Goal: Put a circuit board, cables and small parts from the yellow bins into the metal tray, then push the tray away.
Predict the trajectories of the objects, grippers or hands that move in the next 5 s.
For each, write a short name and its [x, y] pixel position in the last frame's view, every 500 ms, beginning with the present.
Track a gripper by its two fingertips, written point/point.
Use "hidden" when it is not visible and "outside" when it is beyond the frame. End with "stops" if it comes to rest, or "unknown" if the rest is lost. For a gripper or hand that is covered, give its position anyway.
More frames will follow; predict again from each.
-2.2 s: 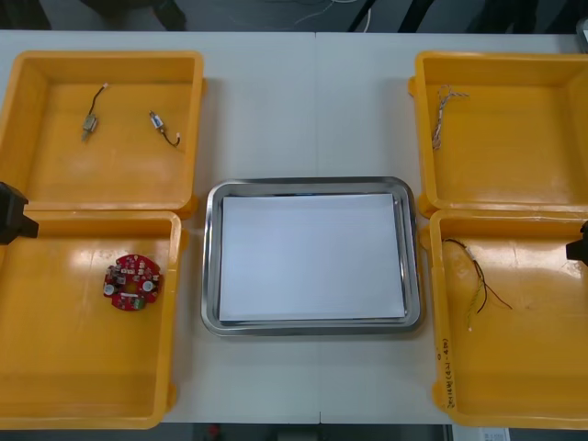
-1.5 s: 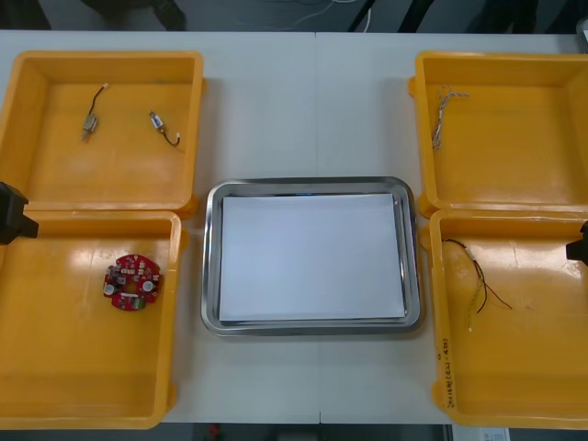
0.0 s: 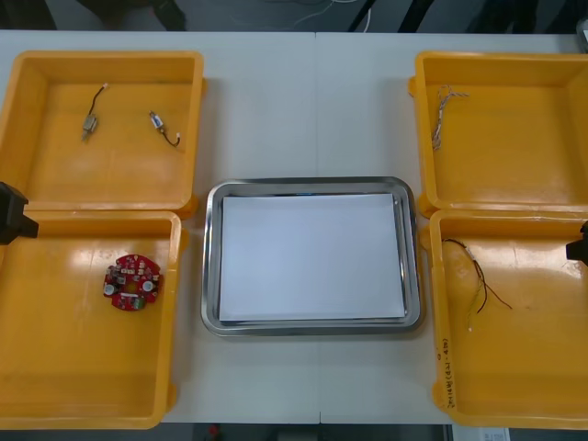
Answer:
robot's left gripper: [33, 233]/outside [33, 233]/outside [33, 233]/outside [33, 233]/outside [33, 233]/outside [33, 233]/outside [45, 240]/[9, 243] [72, 234]/[38, 236] [103, 254]/[71, 254] [124, 271]/[93, 269] [142, 285]/[112, 282]
robot's right gripper: [568, 253]/outside [568, 253]/outside [568, 253]/outside [568, 253]/outside [568, 253]/outside [568, 253]/outside [561, 268]/outside [530, 284]/[566, 288] [490, 278]/[521, 280] [477, 287]/[506, 290] [467, 297]/[495, 301]

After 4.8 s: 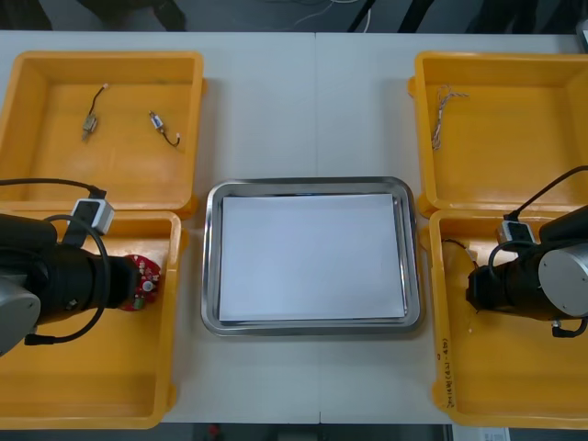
red circuit board: [132, 282] [132, 282] [132, 282] [132, 282] [132, 282] [132, 282] [139, 282] [139, 282] [139, 279] [123, 275] [93, 263]
red, black and yellow cable: [477, 277] [477, 277] [481, 277] [504, 278] [533, 284] [544, 300] [533, 306] [526, 313] stops
robot's left gripper: [137, 279]/[106, 277] [146, 292]/[116, 288] [152, 296]/[122, 292] [160, 298]/[132, 294] [160, 303]/[132, 299] [160, 303]/[133, 299] [151, 303]/[147, 302] [153, 303]/[148, 302] [152, 300]/[148, 300] [135, 296]/[130, 296] [102, 287]/[97, 287]
robot's right gripper: [469, 297]/[498, 300] [476, 298]/[486, 300] [485, 300]/[486, 301] [508, 295]/[509, 296] [544, 315]/[545, 315] [553, 343]/[554, 343] [550, 342]/[559, 344] [541, 335]/[577, 342] [543, 290]/[579, 296] [549, 279]/[582, 280] [549, 283]/[581, 283]

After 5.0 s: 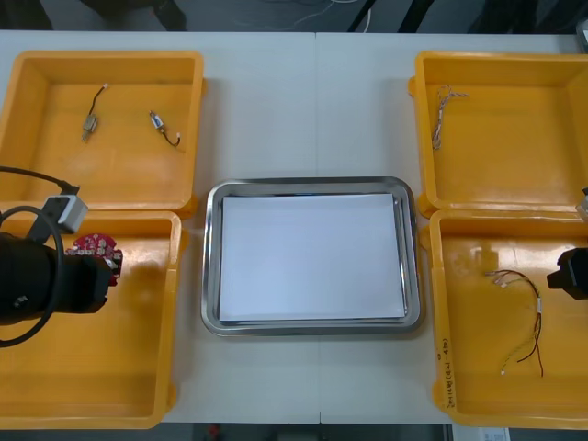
red circuit board: [93, 263] [98, 239] [149, 232] [192, 232] hidden hidden hidden hidden hidden [264, 289] [264, 289]
red, black and yellow cable: [526, 313] [526, 313] [526, 313] [526, 313] [526, 313] [526, 313] [526, 313] [528, 314] [536, 312] [553, 298] [512, 274]
robot's left gripper: [102, 287]/[97, 287] [99, 260]/[93, 259] [160, 257]/[155, 257] [212, 263]/[207, 262] [256, 283]/[251, 282] [274, 296]/[269, 296] [279, 314]/[274, 313] [290, 311]/[261, 305] [293, 289]/[263, 286] [259, 247]/[226, 250] [184, 198]/[149, 207]
robot's right gripper: [549, 283]/[581, 283] [543, 283]/[573, 285] [534, 289]/[563, 291] [528, 298]/[557, 300] [525, 303]/[554, 305] [524, 300]/[554, 301] [526, 304]/[554, 304] [536, 307]/[538, 307] [548, 308]/[550, 308] [568, 275]/[570, 275] [558, 225]/[560, 224]

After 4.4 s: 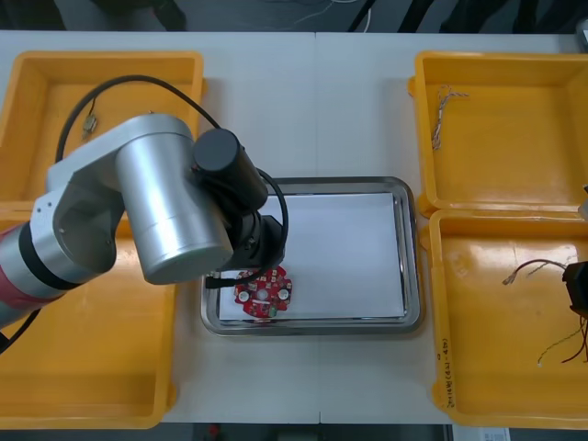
red, black and yellow cable: [561, 302] [520, 279] [479, 255] [435, 251] [393, 270] [371, 271] [355, 274] [348, 281] stops
robot's left gripper: [271, 255]/[239, 257] [195, 209]/[160, 217] [133, 169]/[98, 175] [96, 158]/[63, 163] [83, 137]/[51, 143] [81, 128]/[51, 132] [95, 122]/[68, 127] [100, 125]/[73, 130] [102, 125]/[76, 128] [109, 129]/[83, 133] [101, 129]/[93, 130]
robot's right gripper: [572, 289]/[574, 288] [563, 230]/[565, 229] [502, 217]/[503, 215] [429, 235]/[429, 233] [386, 255]/[386, 253] [358, 259]/[358, 257] [344, 256]/[344, 254] [343, 271]/[343, 269] [342, 272]/[342, 267] [345, 281]/[346, 251] [353, 257]/[358, 227]

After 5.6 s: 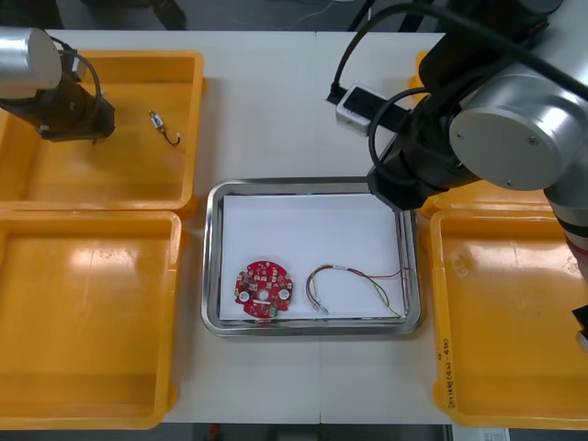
small metal solenoid with black lead: [97, 123] [81, 111] [113, 117] [141, 132] [184, 162] hidden hidden hidden hidden [243, 226] [243, 226]
robot's left gripper: [105, 136]/[98, 137] [89, 125]/[81, 126] [113, 129]/[105, 128] [147, 148]/[138, 148] [190, 175]/[181, 176] [232, 203]/[223, 204] [250, 228]/[242, 228] [248, 231]/[240, 231] [259, 233]/[231, 234] [260, 232]/[231, 233] [242, 205]/[211, 210]
robot's right gripper: [379, 188]/[399, 160] [445, 139]/[474, 121] [489, 123]/[521, 115] [509, 115]/[543, 110] [515, 87]/[548, 88] [484, 74]/[513, 81] [468, 78]/[494, 88] [456, 83]/[480, 92] [455, 85]/[478, 95] [451, 86]/[474, 96] [451, 83]/[474, 93]

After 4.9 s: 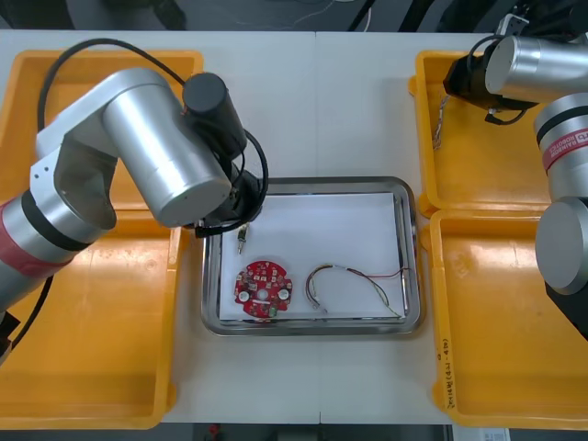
white twisted cable: [443, 114] [443, 114] [443, 114] [445, 116] [451, 121] [462, 130] [492, 149] [503, 160] stops
robot's left gripper: [247, 213]/[216, 217] [218, 184]/[186, 194] [185, 158]/[153, 171] [168, 130]/[139, 146] [158, 119]/[132, 137] [152, 116]/[126, 130] [159, 117]/[134, 131] [176, 123]/[152, 136] [187, 134]/[163, 146] [186, 136]/[162, 148] [187, 141]/[166, 151]
robot's right gripper: [450, 86]/[473, 96] [452, 79]/[475, 89] [453, 85]/[476, 94] [444, 91]/[465, 101] [455, 99]/[455, 99] [476, 100]/[476, 100] [510, 115]/[510, 115] [508, 133]/[508, 134] [496, 128]/[523, 133] [515, 129]/[544, 128] [499, 137]/[527, 137]

